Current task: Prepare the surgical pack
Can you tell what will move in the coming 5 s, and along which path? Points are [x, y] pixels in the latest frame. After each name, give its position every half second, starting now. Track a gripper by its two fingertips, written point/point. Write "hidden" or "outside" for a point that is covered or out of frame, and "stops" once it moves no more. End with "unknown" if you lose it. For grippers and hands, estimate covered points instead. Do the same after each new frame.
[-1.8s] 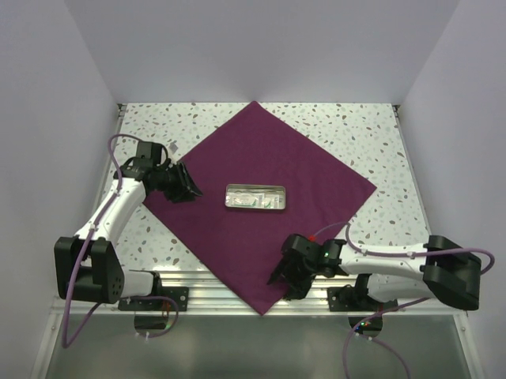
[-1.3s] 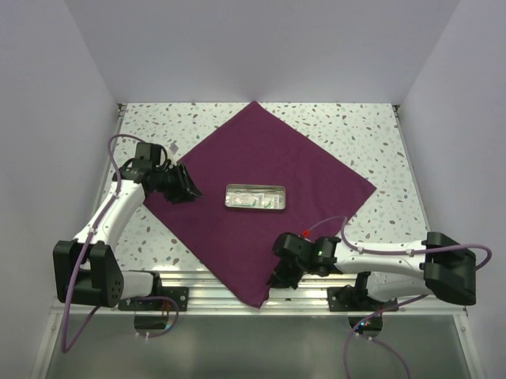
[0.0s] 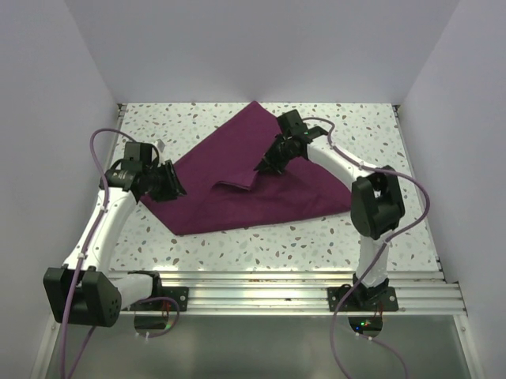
robot's left gripper: [177, 196]/[185, 193] [176, 197]/[185, 193] [178, 196]/[186, 193] [179, 197]/[187, 194] [180, 195]/[188, 192] [180, 196]/[189, 193] [181, 194]/[188, 191] [192, 201]/[193, 200] [195, 206]/[196, 206] [189, 195]/[192, 193] [187, 210]/[187, 210]
robot's right gripper: [256, 170]/[256, 170] [261, 160]/[261, 160] [262, 155]/[262, 155] [263, 153]/[264, 154] [262, 131]/[271, 140] [269, 144]/[283, 150] [270, 147]/[276, 149] [321, 174]/[321, 174] [328, 194]/[328, 194] [333, 190]/[333, 190] [329, 205]/[329, 205]

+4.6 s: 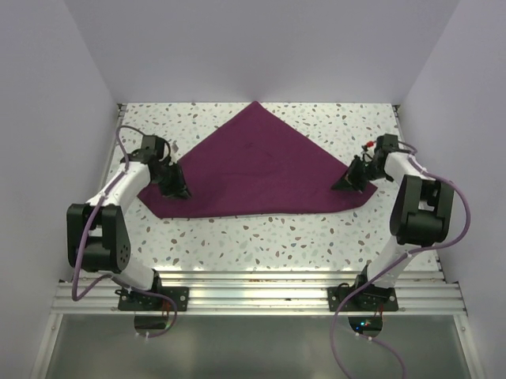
purple surgical cloth: [256, 169] [256, 169] [256, 169] [256, 169] [256, 169] [256, 169] [258, 168] [269, 166] [278, 166] [283, 166] [285, 166]
robot's left gripper: [187, 197]/[190, 196] [177, 212]/[177, 212] [159, 200]/[162, 198] [136, 194]/[148, 186] [137, 200]/[145, 194] [137, 197]/[140, 194] [141, 185]/[141, 185] [214, 145]/[214, 145] [264, 156]/[264, 156] [282, 155]/[282, 155] [292, 161]/[292, 161]
robot's right gripper: [332, 188]/[332, 188] [330, 206]/[330, 206] [332, 206]/[332, 206] [334, 202]/[334, 202] [333, 200]/[333, 200] [333, 200]/[333, 200] [332, 202]/[332, 202] [328, 200]/[328, 200] stops

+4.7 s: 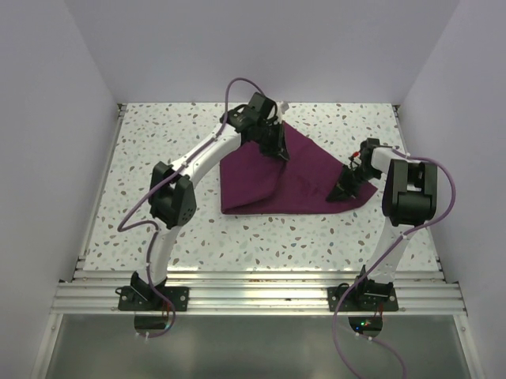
robot's left gripper: [289, 159]/[289, 159] [292, 164]/[292, 164] [295, 170]/[295, 170] [295, 179]/[295, 179] [292, 180]/[296, 180] [264, 158]/[284, 157] [247, 177]/[251, 177] [237, 192]/[237, 192] [229, 202]/[229, 202] [226, 203]/[227, 203] [233, 204]/[233, 204]
robot's right gripper: [327, 200]/[327, 200] [327, 200]/[327, 200] [327, 200]/[327, 200] [327, 200]/[327, 200] [327, 200]/[327, 200] [327, 199]/[327, 200] [326, 199]/[326, 199] [325, 199]/[326, 199] [306, 174]/[307, 174] [285, 179]/[285, 179] [285, 180]/[285, 180]

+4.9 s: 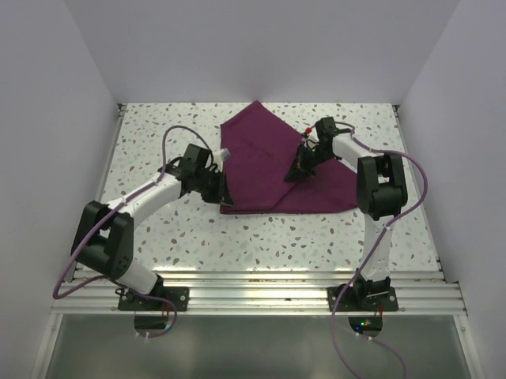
purple surgical cloth: [285, 166] [285, 166] [285, 166] [285, 166] [278, 165] [266, 162] [258, 161] [254, 160] stops
robot's left gripper: [232, 203]/[232, 203] [222, 218]/[222, 218] [217, 204]/[221, 204] [212, 204]/[217, 204] [210, 208]/[216, 208] [205, 201]/[210, 200] [206, 206]/[210, 205] [209, 205]/[213, 204] [209, 206]/[213, 205] [202, 210]/[207, 208] [194, 198]/[205, 193]
robot's right gripper: [285, 179]/[285, 180] [293, 185]/[293, 185] [348, 168]/[363, 177] [366, 186]/[379, 196] [370, 188]/[370, 188] [319, 148]/[319, 148] [242, 153]/[242, 153] [221, 154]/[221, 154] [214, 160]/[214, 160] [217, 167]/[217, 167] [213, 170]/[224, 171]

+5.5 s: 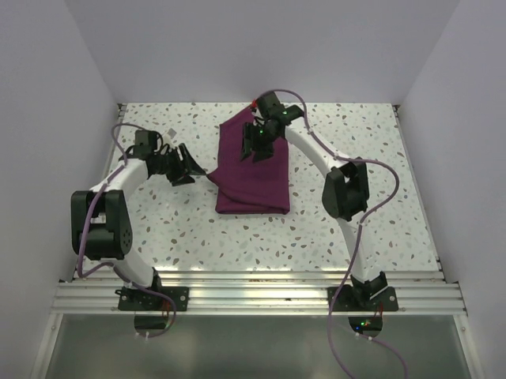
robot's left gripper: [195, 180]/[205, 173] [201, 175]/[211, 166] [215, 173]/[219, 169] [226, 167]/[226, 167] [228, 162]/[228, 162] [229, 161]/[229, 161] [225, 165]/[227, 160] [212, 155]/[221, 149] [222, 163]/[230, 159] [215, 151]/[226, 147] [220, 166]/[232, 161]
robot's right gripper: [240, 161]/[252, 162] [244, 166]/[253, 167] [243, 170]/[252, 171] [241, 171]/[249, 172] [229, 173]/[240, 176] [230, 173]/[233, 174] [234, 176]/[234, 176] [235, 174]/[235, 174] stops

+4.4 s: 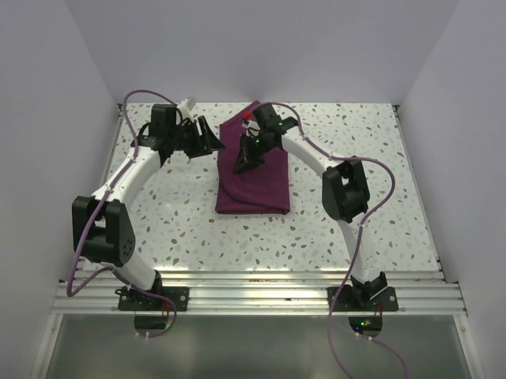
robot's left gripper: [213, 151]/[224, 147] [220, 165]/[231, 161] [226, 170]/[236, 165] [231, 170]/[231, 170] [223, 181]/[223, 181] [217, 186]/[223, 182] [224, 151]/[224, 151] [235, 147]/[235, 147] [230, 147]/[230, 147] [230, 137]/[231, 137] [223, 134]/[225, 131]
robot's right gripper: [235, 173]/[235, 173] [234, 171]/[234, 171] [234, 171]/[234, 171] [234, 172]/[234, 172] [237, 163]/[246, 165] [259, 157]/[268, 160] [268, 139]/[270, 140] [262, 143]/[262, 143] [264, 143]/[264, 143] [273, 136]/[273, 136] [277, 130]/[279, 132]

